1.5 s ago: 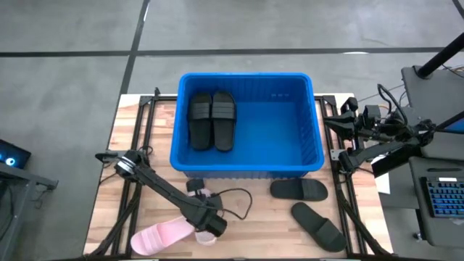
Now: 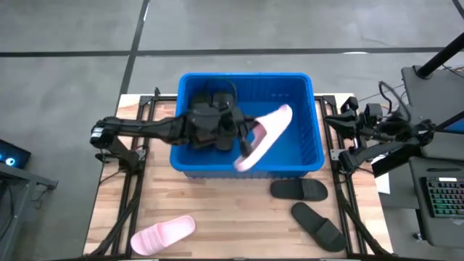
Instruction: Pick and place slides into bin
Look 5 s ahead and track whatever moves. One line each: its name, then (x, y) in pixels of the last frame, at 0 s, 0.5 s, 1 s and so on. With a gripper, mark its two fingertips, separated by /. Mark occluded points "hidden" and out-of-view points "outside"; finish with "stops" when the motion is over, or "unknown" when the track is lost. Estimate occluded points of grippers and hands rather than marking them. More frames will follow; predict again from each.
pink slide: (263, 138) (262, 123) (260, 107) (257, 112) (254, 116) (250, 120) stops
robot's left gripper: (262, 119)/(262, 119) (258, 94)/(258, 94) (256, 90)/(256, 90) (260, 95)/(260, 95) (257, 102)/(257, 102) (250, 106)/(250, 106) (245, 107)/(245, 107) (247, 107)/(247, 108) (247, 109)/(248, 117) (246, 106)/(247, 120) (248, 105)/(254, 119)
robot's right gripper: (325, 121)/(325, 119) (330, 107)/(330, 106) (329, 103)/(329, 101) stops

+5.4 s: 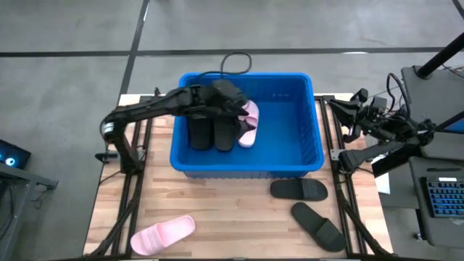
pink slide: (162, 235) (162, 235) (162, 235) (162, 235) (162, 235) (162, 235) (162, 235) (162, 235) (163, 236) (173, 227) (187, 213)
robot's left gripper: (248, 114)/(254, 126) (220, 152)/(222, 167) (184, 191)/(192, 202) (168, 215)/(180, 224) (148, 218)/(163, 225) (146, 225)/(161, 232) (144, 226)/(158, 234) (147, 228)/(156, 234) (153, 227)/(153, 227) (167, 215)/(167, 215) (185, 193)/(185, 193)
robot's right gripper: (329, 103)/(329, 101) (328, 103)/(328, 102) (324, 105)/(324, 103) (322, 106)/(322, 104) stops

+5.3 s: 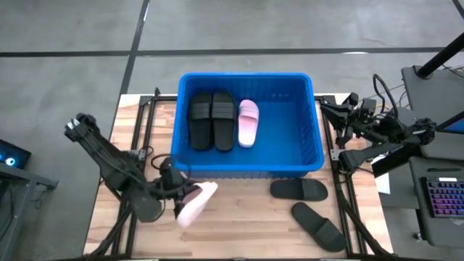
pink slide: (196, 204) (201, 194) (211, 176) (224, 164) (236, 152) (248, 137) (256, 125) (252, 122) (249, 119) stops
robot's left gripper: (200, 185)/(200, 185) (208, 172)/(208, 172) (217, 156)/(217, 156) (225, 137)/(225, 137) (240, 129)/(240, 129) (258, 113)/(258, 113) (263, 110)/(263, 110) (260, 108)/(260, 108) (257, 106)/(257, 106) (258, 109)/(258, 109) (259, 110)/(259, 110)

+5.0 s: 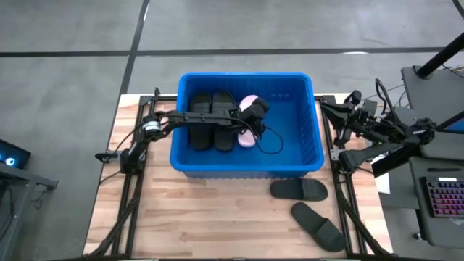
robot's left gripper: (259, 110)/(259, 110) (258, 107)/(256, 110) (258, 105)/(252, 113) (256, 104)/(250, 115) (255, 98)/(255, 112) (258, 99)/(260, 107) (225, 82)/(225, 82) (201, 105)/(201, 106) (183, 117)/(183, 117) (171, 117)/(171, 117) (155, 118)/(155, 118)
robot's right gripper: (320, 106)/(321, 105) (320, 106)/(321, 105) (320, 107)/(321, 105) (319, 111)/(319, 109) (319, 111)/(319, 109) (319, 112)/(320, 110) (319, 112)/(320, 110) (318, 117)/(318, 115) (316, 121)/(316, 119) (297, 132)/(294, 126) (253, 144)/(253, 135)

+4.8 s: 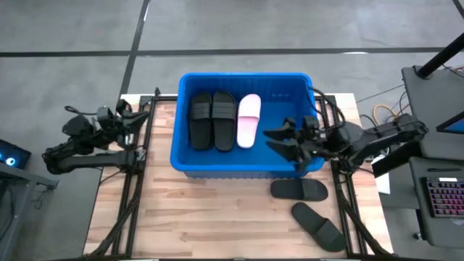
robot's right gripper: (268, 142)/(264, 133) (250, 152)/(256, 147) (262, 188)/(272, 184) (273, 213)/(283, 208) (287, 216)/(294, 212) (306, 230)/(314, 227) (302, 204)/(312, 204) (298, 194)/(307, 193) (302, 192)/(311, 190) (310, 192)/(318, 190) (312, 190)/(318, 190)

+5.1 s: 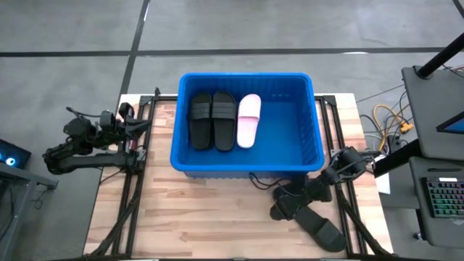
black slide: (302, 191) (291, 196) (281, 201) (256, 205) (234, 196) (223, 196) (223, 171) (229, 155) (229, 159) (232, 117) (274, 114)
robot's left gripper: (159, 124)/(159, 124) (158, 124)/(158, 124) (157, 123)/(157, 123) (157, 123)/(157, 123) (157, 123)/(157, 123) (157, 123)/(157, 123) (157, 123)/(157, 123) (157, 123)/(157, 123) (156, 117)/(156, 117) (155, 113)/(155, 113) (155, 112)/(155, 112)
robot's right gripper: (312, 191)/(316, 191) (307, 193)/(307, 193) (289, 195)/(289, 195) (264, 192)/(265, 192) (240, 171)/(240, 171) (216, 178)/(216, 177) (218, 150)/(218, 149) (226, 121)/(226, 120) (216, 147)/(216, 147) (225, 105)/(225, 105) (274, 98)/(274, 98)

